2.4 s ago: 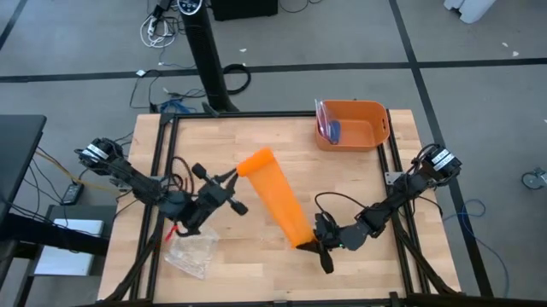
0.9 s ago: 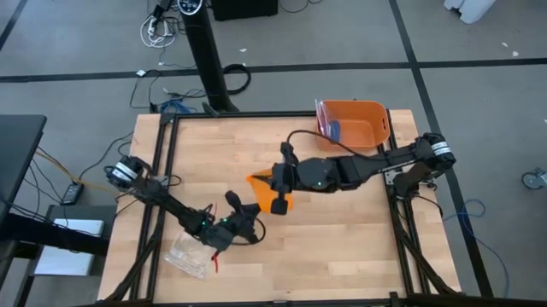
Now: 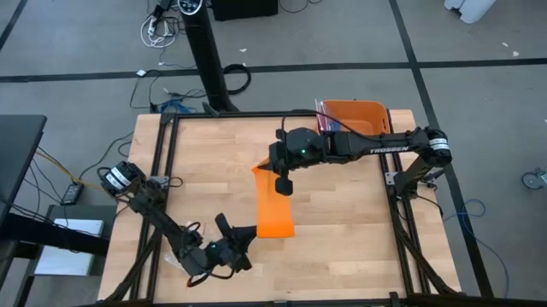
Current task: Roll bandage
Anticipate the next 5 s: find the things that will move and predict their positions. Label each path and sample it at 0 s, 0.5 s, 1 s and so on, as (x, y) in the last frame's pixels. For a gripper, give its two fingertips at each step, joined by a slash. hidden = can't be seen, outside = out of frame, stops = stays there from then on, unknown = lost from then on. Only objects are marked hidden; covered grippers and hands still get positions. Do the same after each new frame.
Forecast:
orange bandage: (274, 202) (277, 213) (276, 225) (277, 239) (279, 229) (280, 219) (281, 210) (277, 207) (271, 206) (270, 207) (273, 213)
robot's left gripper: (260, 228)/(260, 228) (260, 230)/(261, 231) (260, 233)/(260, 234) (258, 231)/(259, 231) (257, 223)/(258, 224) (262, 217)/(263, 218) (262, 206)/(262, 207) (253, 190)/(253, 190) (254, 197)/(255, 197) (259, 211)/(259, 212) (261, 217)/(261, 218)
robot's right gripper: (259, 166)/(259, 166) (269, 186)/(270, 182) (270, 192)/(271, 183) (284, 188)/(284, 176) (299, 219)/(298, 208) (292, 226)/(292, 213) (286, 222)/(286, 221) (287, 240)/(287, 240) (265, 215)/(265, 215) (262, 200)/(262, 200) (268, 206)/(269, 202)

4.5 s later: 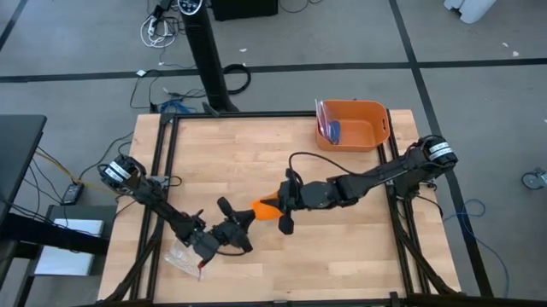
orange bandage: (270, 207) (273, 213) (275, 216) (278, 227) (281, 237) (283, 242) (282, 251) (284, 240) (277, 217) (272, 210) (272, 210)
robot's left gripper: (259, 211)/(259, 212) (261, 217)/(261, 218) (260, 222)/(260, 223) (263, 229)/(264, 229) (267, 240)/(267, 241) (268, 245)/(268, 246) (268, 245)/(268, 246) (271, 243)/(271, 244) (266, 219)/(266, 220) (262, 212)/(262, 213) (262, 212)/(262, 213)
robot's right gripper: (262, 200)/(262, 200) (268, 206)/(269, 202) (270, 205)/(273, 195) (271, 204)/(274, 194) (280, 222)/(280, 216) (281, 225)/(281, 220) (283, 244)/(281, 233) (296, 229)/(294, 218) (305, 222)/(304, 211) (287, 224)/(286, 208) (278, 215)/(278, 202)

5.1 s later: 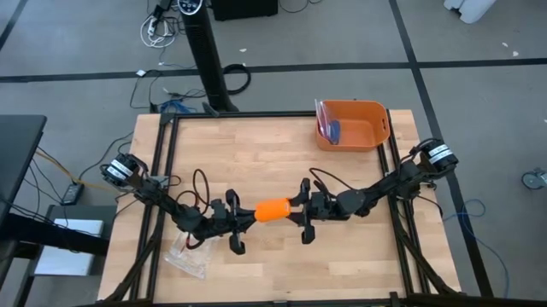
orange bandage: (273, 210) (273, 211) (274, 213) (275, 214) (275, 213) (276, 207) (277, 201) (280, 201) (281, 204) (281, 206) (281, 210)
robot's left gripper: (263, 212)/(263, 213) (263, 213)/(263, 213) (264, 215)/(264, 216) (264, 215)/(264, 216) (264, 216)/(264, 217) (261, 213)/(261, 214) (263, 202)/(263, 202) (271, 204)/(271, 204) (273, 207)/(273, 208) stops
robot's right gripper: (277, 212)/(277, 204) (281, 217)/(281, 217) (282, 218)/(282, 208) (283, 222)/(282, 210) (281, 207)/(280, 206) (285, 212)/(285, 212) (284, 212)/(284, 212) (279, 211)/(279, 209) (280, 218)/(278, 209) (281, 224)/(279, 215) (284, 235)/(282, 222)

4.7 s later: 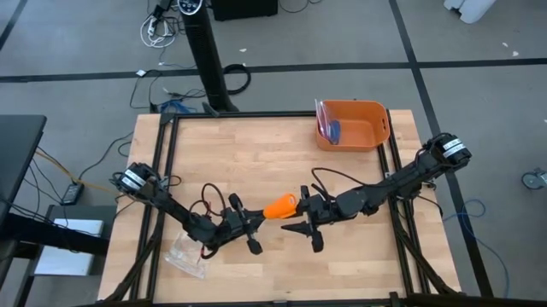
robot's right gripper: (282, 227)/(280, 218) (285, 236)/(283, 224) (296, 233)/(294, 222) (305, 223)/(305, 211) (294, 201)/(294, 200) (295, 204)/(295, 203) (305, 200)/(305, 200) (294, 203)/(295, 203) (294, 202)/(294, 202) (303, 206)/(303, 206) (288, 199)/(288, 199)

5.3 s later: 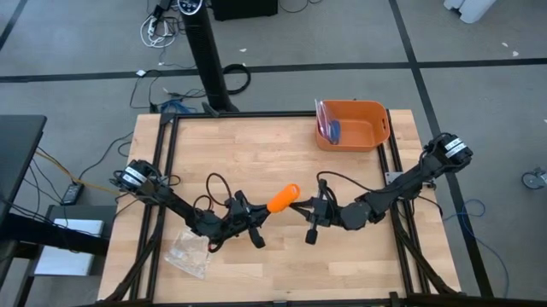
orange bandage: (284, 198) (283, 197) (284, 195) (284, 200) (283, 211) (281, 212) (283, 219) (285, 218) (285, 216) (285, 219) (285, 221)
robot's left gripper: (274, 204)/(275, 205) (274, 204)/(274, 204) (274, 202)/(275, 203) (274, 206)/(274, 206) (271, 212)/(271, 213) (269, 211)/(269, 211) (271, 220)/(271, 220) (272, 211)/(272, 212) (264, 212)/(265, 222) (246, 207)/(246, 217) (213, 244)/(212, 253)
robot's right gripper: (288, 204)/(288, 204) (286, 205)/(286, 204) (286, 211)/(286, 206) (293, 218)/(294, 212) (308, 221)/(309, 210) (304, 219)/(305, 209) (305, 219)/(306, 209) stops

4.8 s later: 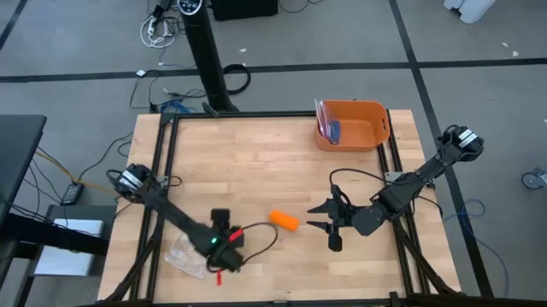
clear plastic bag: (191, 250) (187, 255) (188, 255) (195, 249) (223, 225) (242, 206) (241, 206) (241, 206) (244, 207) (267, 203) (282, 202)
robot's left gripper: (226, 228)/(226, 238) (202, 259)/(202, 269) (199, 269)/(199, 277) (199, 258)/(199, 261) (236, 210)/(236, 210) (235, 220)/(235, 221) (230, 222)/(230, 229) (227, 216)/(227, 222) (231, 222)/(231, 222) (272, 209)/(272, 209) (286, 199)/(286, 199)
robot's right gripper: (307, 222)/(308, 212) (307, 222)/(308, 212) (307, 222)/(307, 212) (307, 222)/(308, 212) (307, 222)/(307, 212) (309, 226)/(309, 216) (309, 227)/(309, 216) (309, 226)/(309, 216) (309, 226)/(309, 216) (307, 226)/(306, 215) (302, 213)/(302, 202)

